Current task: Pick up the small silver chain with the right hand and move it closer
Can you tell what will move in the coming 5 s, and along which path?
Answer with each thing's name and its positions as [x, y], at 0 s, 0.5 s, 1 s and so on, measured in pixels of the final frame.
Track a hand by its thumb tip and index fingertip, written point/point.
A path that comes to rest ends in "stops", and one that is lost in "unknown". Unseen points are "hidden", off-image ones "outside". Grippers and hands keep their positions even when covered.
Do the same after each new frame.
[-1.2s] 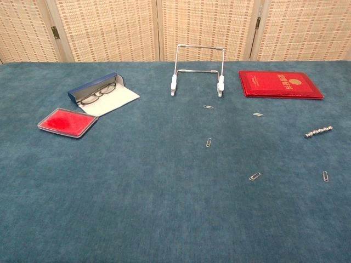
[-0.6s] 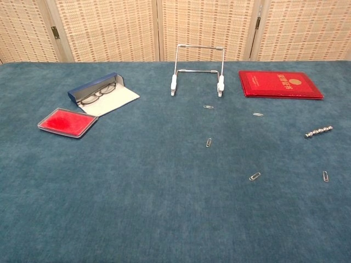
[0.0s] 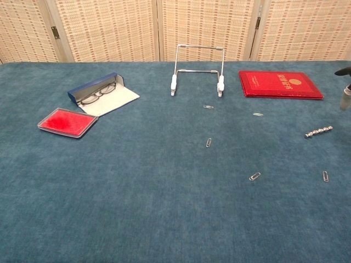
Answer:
silver bead chain: [319, 131] [319, 131] [319, 131] [319, 131] [319, 131] [319, 131] [316, 128] [309, 120] [287, 109] [270, 102] [265, 103]
right robot hand: [350, 126]/[343, 108] [336, 135]/[327, 119] [323, 140]/[315, 128] [314, 138]/[308, 128] [310, 136]/[306, 131] [309, 137]/[305, 133] [307, 131]/[304, 127] [305, 120]/[302, 115] [290, 104]/[287, 100] [275, 97]/[272, 92] [270, 97]/[267, 93]

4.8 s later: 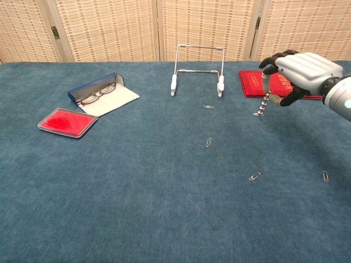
silver bead chain: [265, 102] [265, 104] [276, 103] [306, 127] [332, 156] [343, 160] [350, 149] hidden hidden hidden hidden
silver paper clip: [258, 115] [257, 114] [265, 114] [291, 138] [315, 166] [324, 170] [343, 152] hidden hidden hidden hidden
silver paper clip: [325, 176] [325, 176] [325, 176] [325, 176] [325, 176] [328, 172] [347, 153] hidden hidden hidden hidden
right robot hand: [270, 96]/[267, 92] [269, 98]/[267, 94] [283, 97]/[278, 92] [315, 121]/[310, 115] [344, 149]/[339, 143] [350, 154]/[349, 147] outside outside outside outside outside

